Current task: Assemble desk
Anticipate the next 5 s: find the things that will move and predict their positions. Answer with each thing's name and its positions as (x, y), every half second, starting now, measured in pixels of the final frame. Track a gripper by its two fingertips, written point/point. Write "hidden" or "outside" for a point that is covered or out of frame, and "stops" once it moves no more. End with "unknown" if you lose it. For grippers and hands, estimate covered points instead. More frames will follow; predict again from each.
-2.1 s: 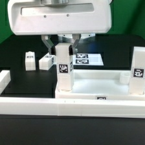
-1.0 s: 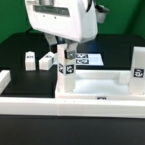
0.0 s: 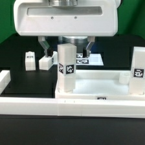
gripper: (52, 55)/(82, 56) (51, 57)/(80, 54) (56, 57)/(74, 55) (59, 57)/(72, 55) (58, 57)/(71, 57) (56, 56)/(67, 58) (59, 56)/(66, 59) (55, 55)/(74, 60) (50, 56)/(78, 59) (52, 57)/(83, 57) (51, 61)/(79, 57)

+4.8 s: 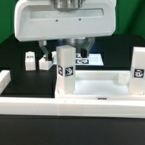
white desk leg: (66, 70) (66, 70) (64, 70) (63, 70) (64, 70) (65, 71) (65, 71) (65, 71) (65, 71) (64, 71) (63, 72)
white desk top: (100, 88) (99, 88) (99, 88) (98, 88) (99, 89) (100, 89) (100, 89) (100, 89) (99, 90) (97, 90) (96, 90)
white desk leg: (139, 71) (139, 71) (138, 71) (137, 71) (138, 72) (140, 73) (140, 73) (140, 73) (139, 73) (137, 73) (135, 73)
gripper: (51, 59)/(81, 57) (51, 61)/(77, 57) (58, 60)/(70, 58) (55, 60)/(69, 59) (57, 60)/(69, 61) (59, 60)/(69, 62) (53, 58)/(77, 62) (49, 60)/(79, 61) (49, 62)/(79, 59) (50, 64)/(75, 59) (57, 63)/(69, 61)

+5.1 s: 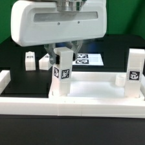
white desk leg: (62, 72) (64, 72) stops
white desk top: (95, 90) (98, 90) stops
white desk leg: (135, 73) (138, 73) (140, 73) (140, 73) (140, 73) (140, 73) (140, 73) (140, 73) (139, 73) stops
gripper: (57, 63)/(69, 61) (56, 62)/(69, 62) (57, 62)/(70, 63) (58, 61)/(68, 63) (51, 61)/(78, 64) (48, 62)/(79, 62) (49, 64)/(79, 62) (51, 65)/(77, 61) (58, 64)/(70, 62) (58, 64)/(71, 63) (57, 64)/(71, 64)

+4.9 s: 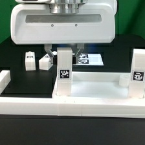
gripper: (57, 64)/(71, 63) (58, 63)/(71, 65) (57, 62)/(70, 65) (53, 54)/(79, 58) (63, 38)/(90, 39) (64, 38)/(91, 39) (76, 39)/(99, 41) (81, 40)/(98, 43) (88, 44)/(95, 49) (88, 54)/(92, 61) (87, 63)/(90, 72)

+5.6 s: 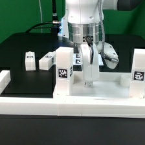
white desk leg: (65, 71) (65, 71) (65, 71) (65, 69) (69, 69) (83, 67) (97, 65) (112, 63) (122, 62) (121, 58) (118, 55)
white desk top: (99, 90) (99, 89) (98, 88) (95, 85) (96, 84) (94, 82) (91, 79) (92, 77) (97, 77) (92, 76) (86, 77)
white desk leg: (139, 73) (139, 72) (138, 70) (134, 67) (134, 66) (127, 59) (120, 52) (113, 47) (105, 46) (97, 45) hidden
gripper: (86, 74)/(89, 85) (87, 77)/(88, 81) (83, 76)/(83, 77) (80, 74)/(80, 75) (80, 74)/(80, 75) (67, 74)/(68, 75) (63, 74)/(65, 74) (65, 75)/(67, 75) (68, 80)/(71, 80) (70, 83)/(72, 82) (71, 85)/(72, 84)

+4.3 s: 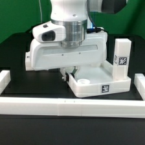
white desk leg: (121, 59) (121, 56) (115, 54) (103, 52) hidden hidden hidden (127, 58) stops
white desk top: (94, 76) (89, 77) (81, 78) (72, 78) (82, 82) (97, 87) stops
white desk leg: (97, 45) hidden (61, 46) (49, 48) (52, 52) (65, 56) (67, 55) stops
gripper: (68, 80)/(70, 80) (72, 85)/(74, 84) (76, 88)/(77, 87) (79, 91)/(79, 90) (93, 95)/(93, 94) (108, 103)/(108, 101) (107, 102)/(106, 95) (100, 88)/(100, 72) (86, 64)/(88, 52) (77, 67)/(87, 56) (58, 63)/(79, 57)

